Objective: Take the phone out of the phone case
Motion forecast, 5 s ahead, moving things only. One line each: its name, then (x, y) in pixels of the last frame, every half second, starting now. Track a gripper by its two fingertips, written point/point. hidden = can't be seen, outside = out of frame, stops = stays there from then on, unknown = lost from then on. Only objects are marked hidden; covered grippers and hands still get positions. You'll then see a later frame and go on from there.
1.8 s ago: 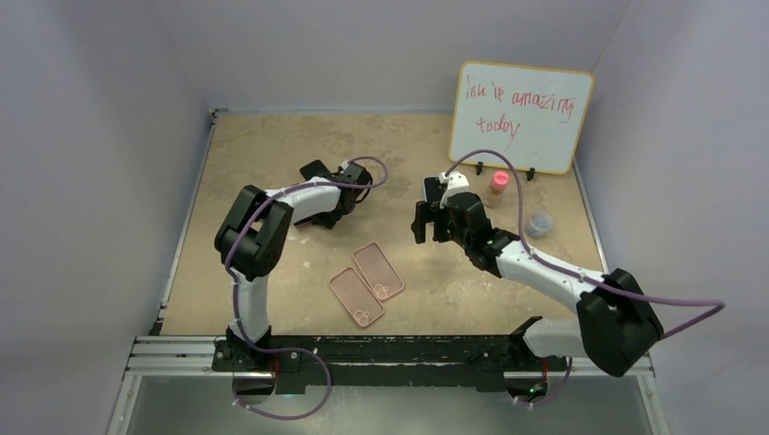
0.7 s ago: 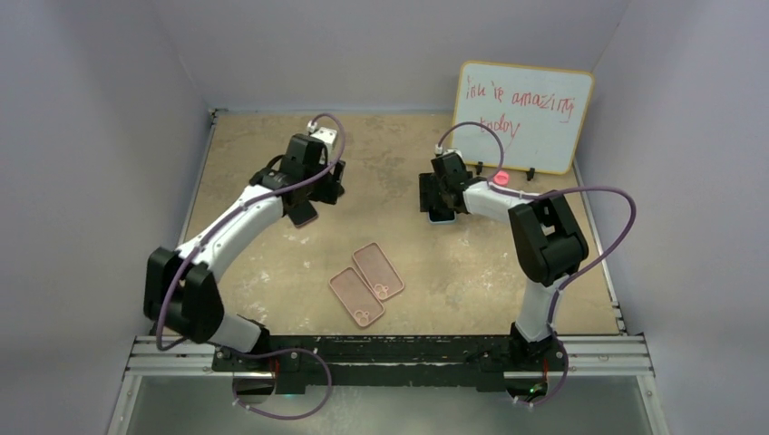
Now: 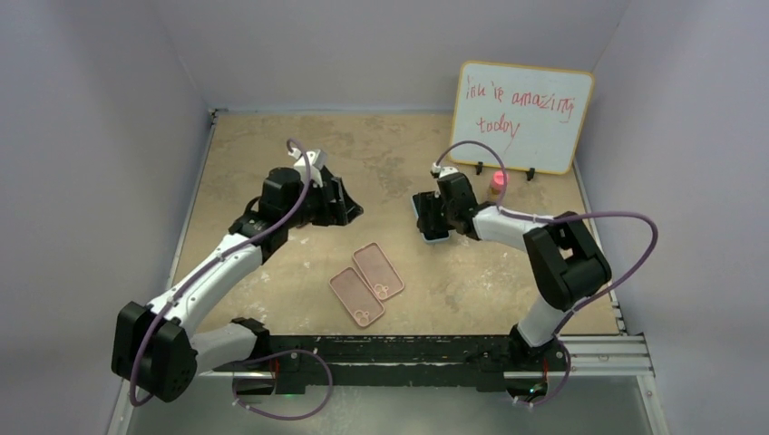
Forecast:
black phone with blue edges: (430, 217) (420, 228) (418, 226) (412, 223) (387, 216) (389, 195) (391, 192) (393, 192) (395, 204) (392, 211) (386, 211)
light blue phone case: (430, 217) (420, 228) (418, 226) (412, 223) (387, 216) (389, 195) (391, 192) (393, 192) (395, 204) (392, 211) (386, 211)
robot's left gripper: (338, 207)/(361, 209) (377, 214)/(396, 210) (400, 221)/(415, 218) (414, 218)/(416, 218) (382, 213)/(384, 213) (384, 190)/(385, 190) (386, 189)/(386, 188) (388, 192)/(388, 192) (394, 198)/(394, 197) (388, 205)/(389, 205) (383, 208)/(384, 209)
robot's right gripper: (420, 224)/(443, 220) (411, 234)/(432, 232) (407, 232)/(427, 229) (408, 232)/(428, 227) (409, 224)/(431, 212) (398, 233)/(411, 218) (392, 230)/(400, 217) (393, 229)/(393, 227) (397, 227)/(398, 226) (396, 244)/(404, 229) (391, 267)/(395, 242)

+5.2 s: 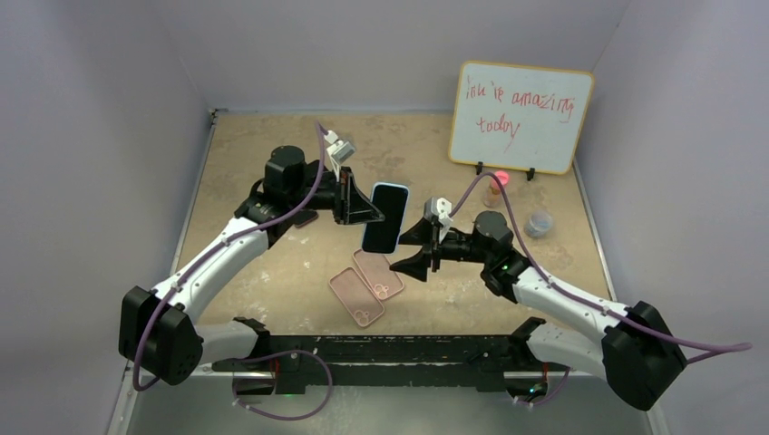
robot's right gripper: (390, 265)/(393, 241) (387, 263)/(388, 243) (386, 257)/(386, 257) (386, 265)/(385, 249) (385, 259)/(385, 255) (388, 259)/(387, 255) (387, 255)/(386, 251) (389, 253)/(388, 248) (384, 253)/(384, 249) (383, 249)/(384, 246) (395, 233)/(397, 230)

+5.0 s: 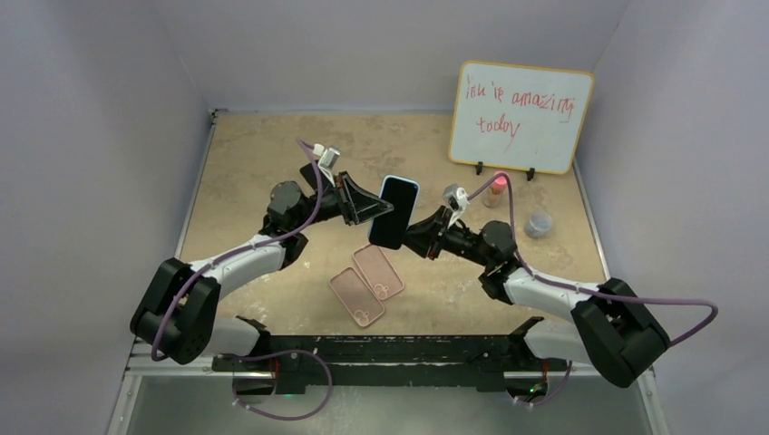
robot's left gripper: (393, 208)/(394, 210) (401, 207)/(401, 208) (397, 210)/(408, 211) (377, 220)/(395, 228) (366, 213)/(386, 225) (387, 216)/(404, 237) (397, 227)/(410, 248) (394, 226)/(404, 242) (398, 220)/(407, 232) (396, 225)/(397, 227) (387, 225)/(389, 226)

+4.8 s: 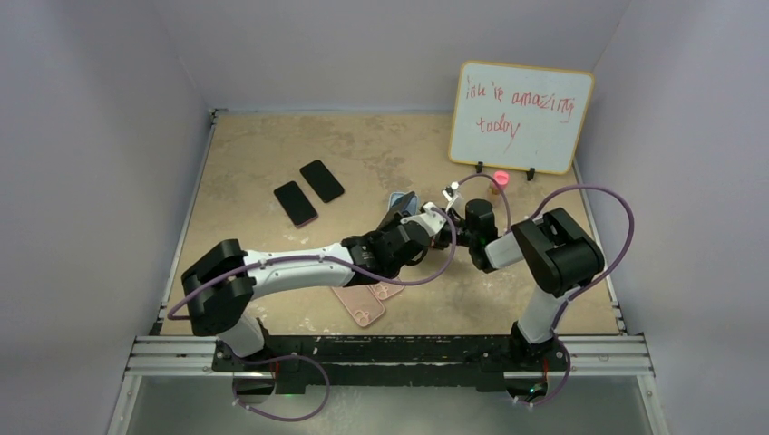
black phone with blue edges: (395, 217) (392, 219) hidden hidden hidden (323, 196) (322, 196) (313, 206) (295, 223) (282, 234) (269, 228)
light blue phone case: (400, 217) (402, 212) (407, 225) (405, 242) (398, 251) (401, 259) stops
robot's left gripper: (389, 223)/(391, 225) (381, 215)/(382, 217) (342, 201)/(344, 202) (315, 200)/(317, 201) (309, 199)/(311, 200) (302, 197)/(304, 198) (286, 201)/(288, 202) (273, 215)/(275, 216) (273, 228)/(280, 233) (277, 233)/(294, 244) (260, 232)/(289, 225)
robot's right gripper: (406, 237)/(407, 237) (412, 228)/(412, 228) (423, 235)/(423, 235) (422, 251)/(422, 250) (415, 257)/(416, 257) (417, 272)/(421, 267) (409, 266)/(425, 249) (416, 232)/(442, 217) (415, 224)/(443, 210) stops

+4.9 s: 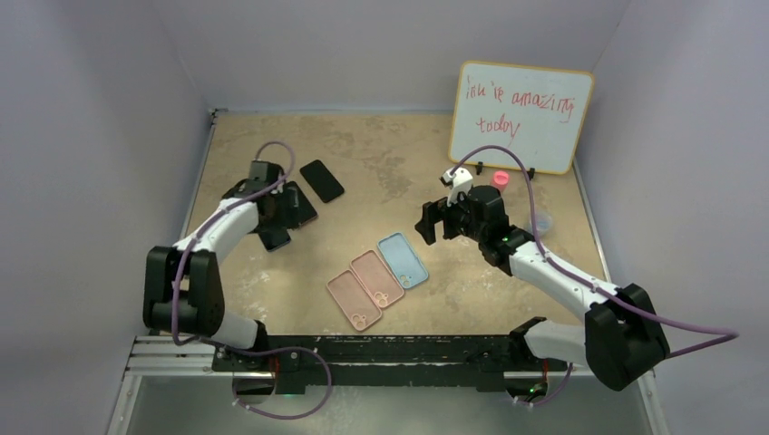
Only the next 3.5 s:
black phone with blue edges: (269, 228) (270, 228) (278, 216) (285, 209) stops
robot's left gripper: (263, 230)/(293, 227) (258, 248)/(279, 229) (266, 227)/(285, 208) (275, 216)/(293, 198) (259, 213)/(283, 194) (242, 184)/(283, 179) (175, 212)/(221, 197) (175, 220)/(218, 202)
robot's right gripper: (417, 225)/(444, 212) (417, 225)/(444, 211) (417, 225)/(444, 211) (417, 224)/(444, 211) (430, 206)/(463, 201) (469, 184)/(508, 186) (528, 188)/(573, 194) (532, 197)/(577, 204)

